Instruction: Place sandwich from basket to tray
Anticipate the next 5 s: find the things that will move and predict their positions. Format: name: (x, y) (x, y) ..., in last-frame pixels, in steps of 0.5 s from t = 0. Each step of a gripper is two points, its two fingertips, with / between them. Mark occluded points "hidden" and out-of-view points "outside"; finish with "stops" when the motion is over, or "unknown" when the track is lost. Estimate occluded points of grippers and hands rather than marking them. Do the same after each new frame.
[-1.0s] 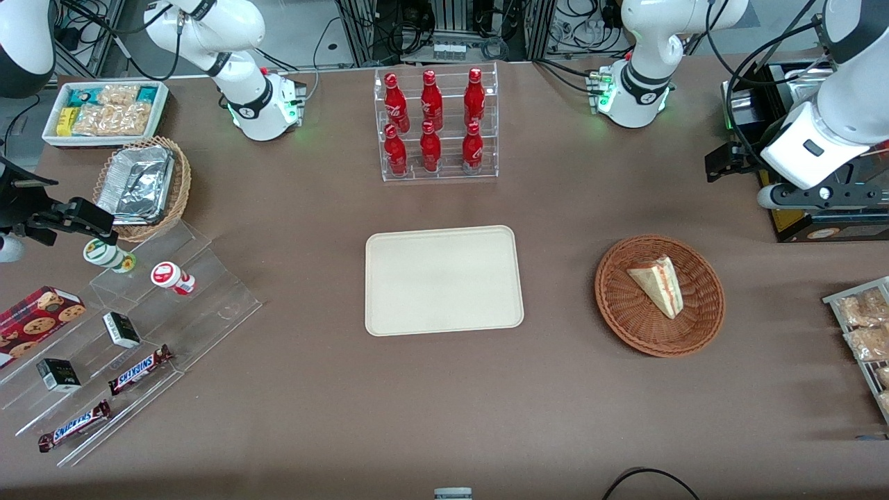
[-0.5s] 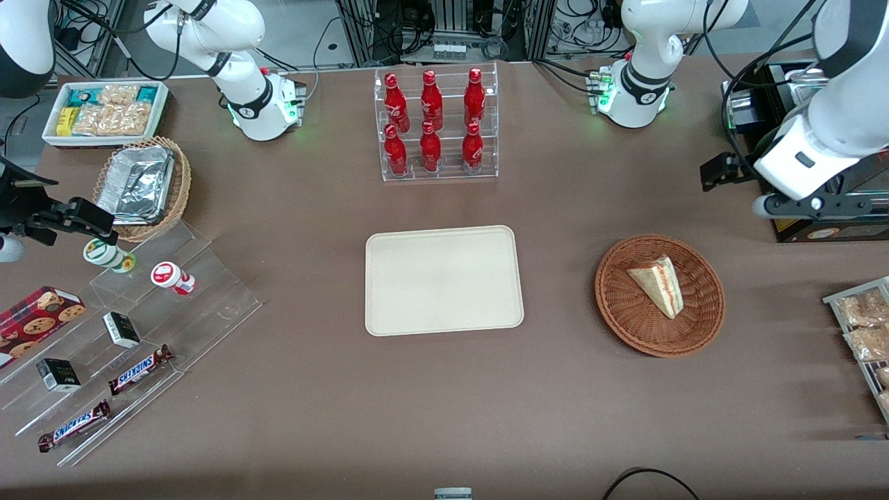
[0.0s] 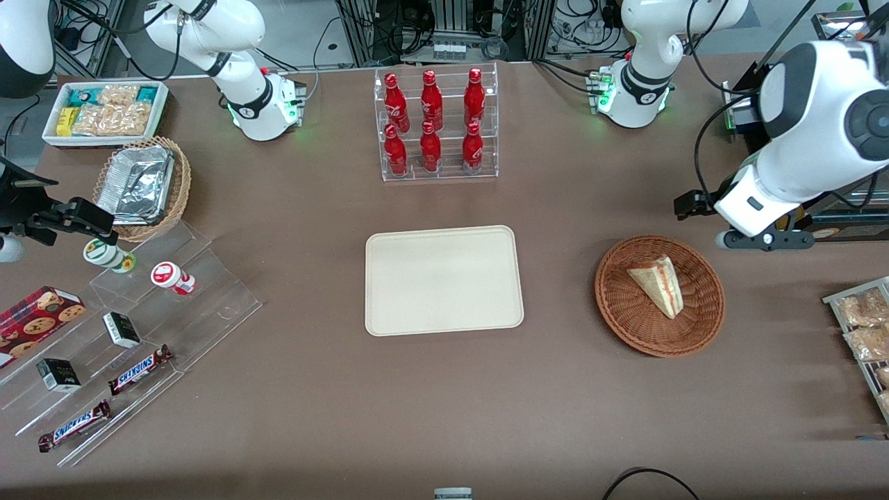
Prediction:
wrapped triangular sandwich: (658, 285) (658, 285) (658, 285) (658, 285) (658, 285) (658, 285) (658, 285) (663, 289) (633, 288) (570, 279) (504, 272)
gripper: (682, 215)/(731, 215) (667, 236)/(712, 236) (662, 252)/(703, 249) (661, 271)/(694, 253) (657, 281)/(684, 257) (651, 282)/(678, 259) (647, 281)/(670, 261) (657, 277)/(666, 270) (637, 273)/(643, 270) (570, 254)/(577, 253) (500, 248)/(507, 247)

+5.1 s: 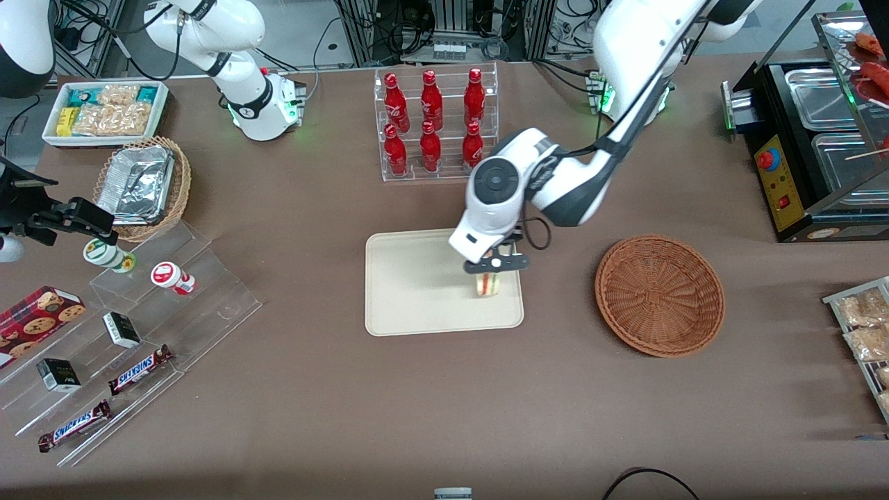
wrapped triangular sandwich: (486, 271) (452, 272) (445, 275) stops
gripper: (486, 248)/(492, 247) (448, 251)/(454, 250) (444, 258)/(450, 257) (446, 263)/(452, 262) (446, 264)/(452, 262) (436, 268)/(457, 262) (424, 268)/(462, 258) (447, 265)/(489, 261) (515, 264)/(562, 263) (582, 254)/(632, 257) (642, 226)/(694, 232)

